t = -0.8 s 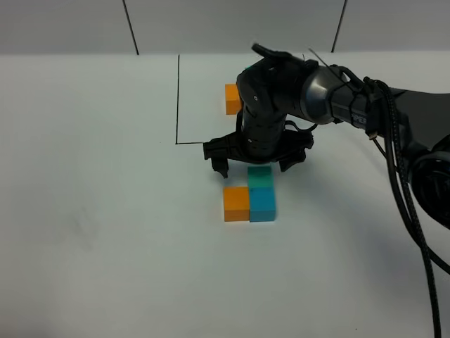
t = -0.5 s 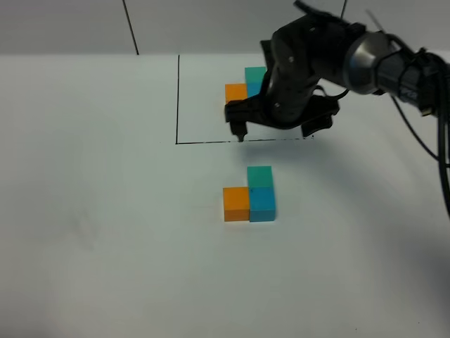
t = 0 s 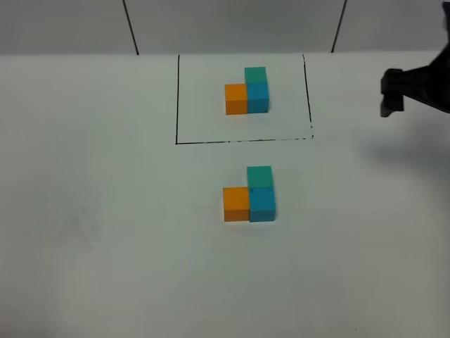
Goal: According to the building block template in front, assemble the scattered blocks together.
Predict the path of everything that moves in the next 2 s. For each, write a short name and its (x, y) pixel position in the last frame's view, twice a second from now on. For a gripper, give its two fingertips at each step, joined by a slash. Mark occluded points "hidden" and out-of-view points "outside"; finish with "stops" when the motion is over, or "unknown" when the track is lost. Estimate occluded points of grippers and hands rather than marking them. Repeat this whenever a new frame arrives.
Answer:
black robot gripper: (384, 117)/(449, 113) (449, 201)/(449, 197) outside outside outside

